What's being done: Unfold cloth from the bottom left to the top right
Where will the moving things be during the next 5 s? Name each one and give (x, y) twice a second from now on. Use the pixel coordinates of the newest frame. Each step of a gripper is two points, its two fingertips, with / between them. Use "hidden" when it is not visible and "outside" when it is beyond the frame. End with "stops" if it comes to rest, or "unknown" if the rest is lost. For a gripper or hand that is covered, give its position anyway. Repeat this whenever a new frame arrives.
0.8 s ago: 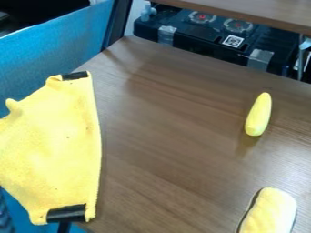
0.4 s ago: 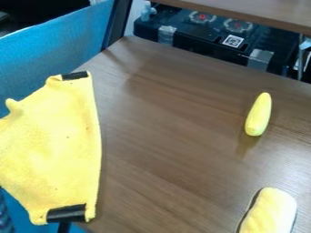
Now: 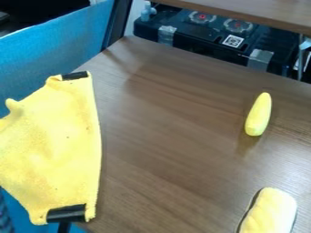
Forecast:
yellow cloth: (53, 147) (53, 147) (53, 147) (53, 147) (53, 147) (53, 147) (53, 147) (53, 148) (55, 148) (60, 148) (73, 143)
black robot gripper: outside outside outside outside outside outside outside outside (7, 120)/(17, 120) (47, 119)/(56, 118) (110, 118)/(117, 116)

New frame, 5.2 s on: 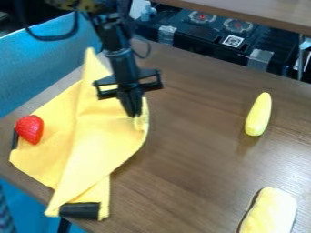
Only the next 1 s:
yellow cloth: (82, 137) (96, 139) (111, 142)
black robot gripper: (132, 117)/(139, 116) (159, 113)/(167, 112) (187, 110)/(195, 108)

